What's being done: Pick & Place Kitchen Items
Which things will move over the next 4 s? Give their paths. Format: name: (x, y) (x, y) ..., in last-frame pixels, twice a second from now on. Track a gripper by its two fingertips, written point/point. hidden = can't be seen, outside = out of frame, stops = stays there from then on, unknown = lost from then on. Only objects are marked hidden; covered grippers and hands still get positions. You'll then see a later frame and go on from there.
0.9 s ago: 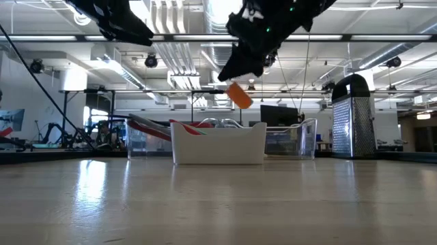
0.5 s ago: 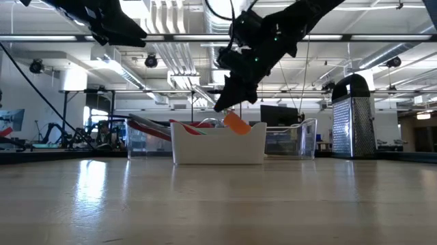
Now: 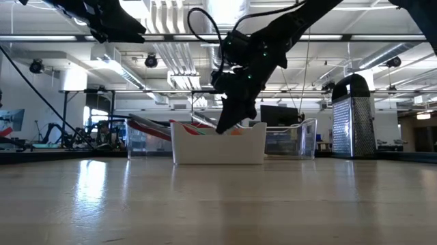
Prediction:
orange spatula with metal handle: (221, 129) (219, 126) (217, 137) stops
robot's left gripper: (146, 43)/(147, 33) (145, 48)/(147, 39) (140, 70)/(141, 64) (119, 118)/(116, 120) (102, 150)/(99, 155) stops
robot's right gripper: (219, 132)/(219, 132) (216, 129)/(216, 129) (216, 124)/(219, 127) (217, 94)/(220, 98) (263, 76)/(262, 76) (311, 94)/(311, 94) (337, 101)/(337, 101) (338, 55)/(338, 55) (337, 59)/(337, 59)

